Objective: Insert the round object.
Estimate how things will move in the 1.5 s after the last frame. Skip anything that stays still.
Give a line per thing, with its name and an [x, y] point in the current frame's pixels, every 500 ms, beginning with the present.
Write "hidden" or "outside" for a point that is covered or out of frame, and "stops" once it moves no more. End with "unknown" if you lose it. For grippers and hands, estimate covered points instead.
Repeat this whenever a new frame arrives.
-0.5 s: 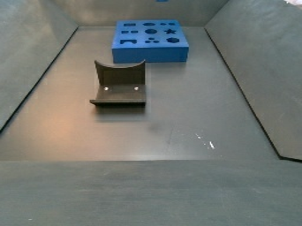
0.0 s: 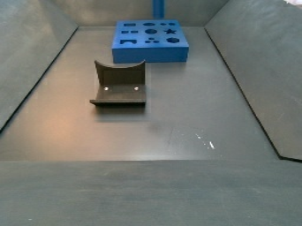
blue round peg: [159, 9] [153, 11] [151, 15] [151, 16]

